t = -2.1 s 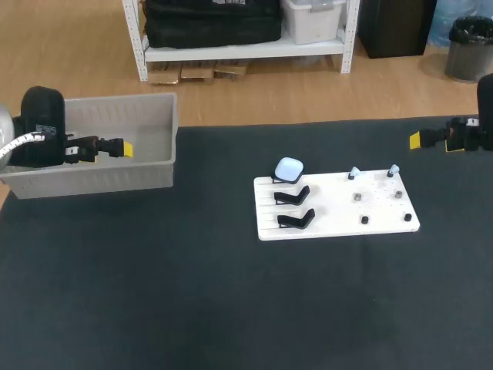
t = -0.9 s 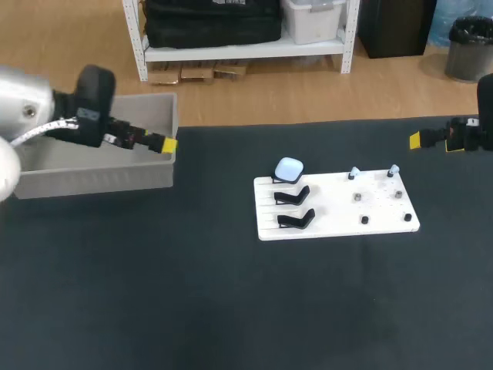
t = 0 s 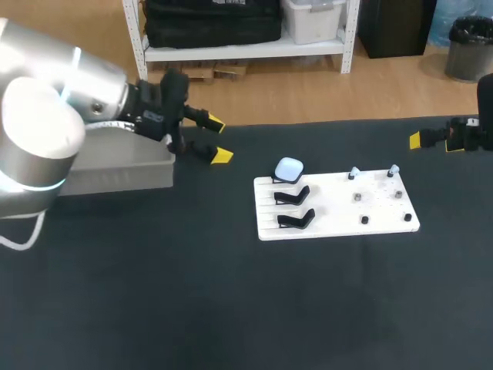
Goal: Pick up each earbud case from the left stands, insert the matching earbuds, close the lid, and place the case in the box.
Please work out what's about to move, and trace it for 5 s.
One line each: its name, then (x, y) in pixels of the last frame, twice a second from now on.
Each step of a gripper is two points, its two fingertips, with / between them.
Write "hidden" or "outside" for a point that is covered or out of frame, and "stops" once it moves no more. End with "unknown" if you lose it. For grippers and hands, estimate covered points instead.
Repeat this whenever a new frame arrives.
light blue earbud case: (289, 170) (289, 170) (289, 170) (289, 170) (289, 170) (289, 170) (289, 170) (287, 165) (283, 153) (280, 142) (278, 144)
robot's left gripper: (224, 136)/(231, 163) (244, 143)/(246, 171) (255, 158)/(255, 184) (266, 166)/(266, 181) (272, 171)/(272, 183) (279, 172)/(279, 184) (285, 173)/(285, 185) (289, 176)/(289, 183) (288, 158)/(287, 165) (282, 150)/(281, 157) (280, 152)/(280, 160)

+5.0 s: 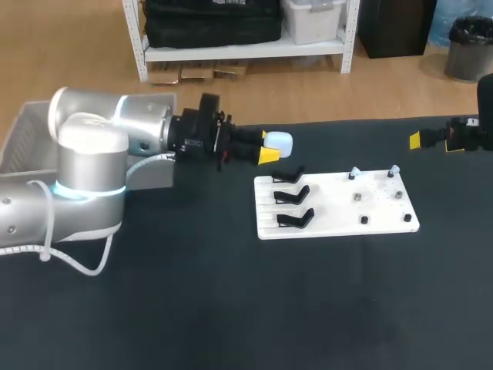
light blue earbud case: (278, 144) (282, 147) (286, 156) stops
robot's left gripper: (280, 152)/(280, 160) (285, 155)/(285, 163) (289, 163)/(289, 170) stops
robot's right gripper: (412, 151)/(445, 155) (397, 151)/(430, 151) (354, 164)/(386, 159) (314, 176)/(348, 169) (305, 178)/(341, 171) (288, 177)/(324, 170) (286, 173)/(323, 168) (288, 171)/(324, 167) (290, 167)/(326, 164) (308, 148)/(343, 141) (368, 169)/(406, 154)

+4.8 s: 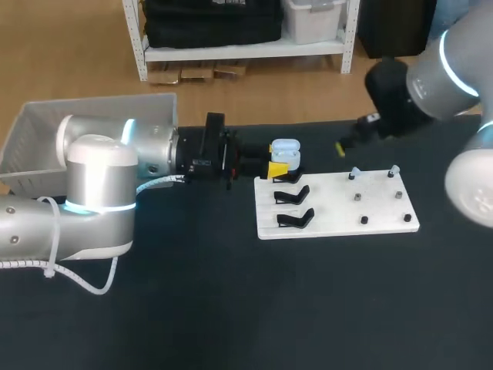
light blue earbud: (394, 170) (394, 170) (394, 170) (394, 170) (394, 170) hidden hidden hidden (344, 141) (340, 143) (328, 139)
robot's right gripper: (347, 159)/(384, 146) (375, 176)/(413, 159) (388, 179)/(407, 171) (390, 180)/(407, 173) (391, 182)/(404, 176) (393, 181)/(400, 178) (394, 162)/(401, 159) (361, 150)/(369, 147) (341, 150)/(349, 146) (337, 155)/(345, 152) (326, 149)/(335, 148)

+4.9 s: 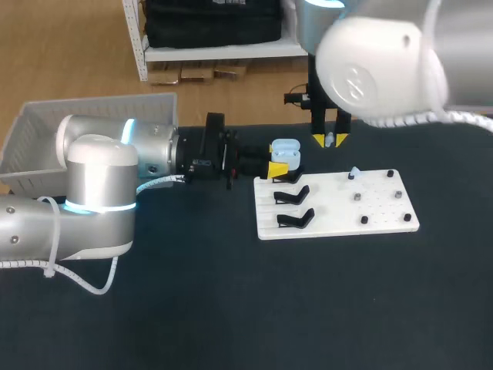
light blue earbud: (329, 140) (324, 138) (316, 139) (308, 138) (300, 137) (295, 140) (292, 142) (292, 145) (293, 146) (292, 148) (292, 151)
robot's right gripper: (327, 150)/(336, 149) (322, 148)/(331, 148) (313, 148)/(322, 150) (312, 147)/(320, 149) (299, 146)/(306, 149) (291, 149)/(299, 151) (291, 151)/(299, 153) (292, 154)/(299, 156) (293, 155)/(300, 157) (293, 157)/(300, 159) (283, 153)/(303, 159)

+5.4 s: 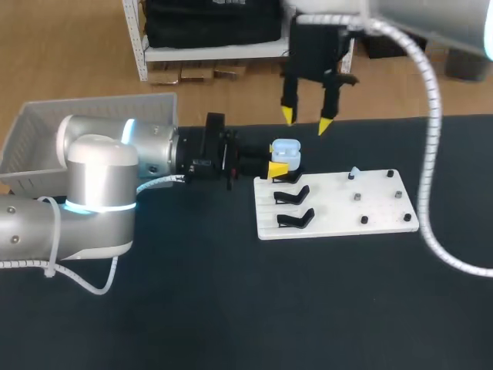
light blue earbud: (354, 172) (354, 172) (354, 172) (354, 172) (354, 172) (354, 172) (355, 172) (358, 168) (360, 161) (343, 147) (326, 132)
robot's right gripper: (298, 130)/(323, 138) (333, 140)/(367, 146) (358, 151)/(394, 159) (354, 171)/(375, 176) (351, 176)/(368, 180) (350, 177)/(364, 180) (351, 179)/(363, 182) (353, 181)/(360, 183) (358, 169)/(365, 170) (356, 134)/(364, 136) (317, 130)/(326, 130)

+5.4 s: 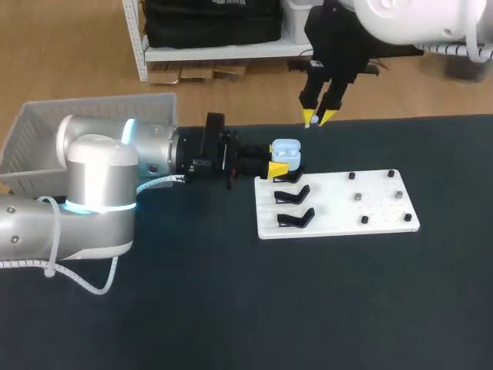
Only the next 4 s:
light blue earbud: (312, 120) (297, 125) (289, 130) (286, 135) (284, 141) (283, 145) (283, 146) stops
robot's right gripper: (310, 128)/(318, 129) (294, 133)/(301, 132) (289, 138)/(296, 136) (276, 150)/(283, 148) (279, 152)/(286, 149) (281, 154)/(288, 151) (281, 155)/(288, 153) stops

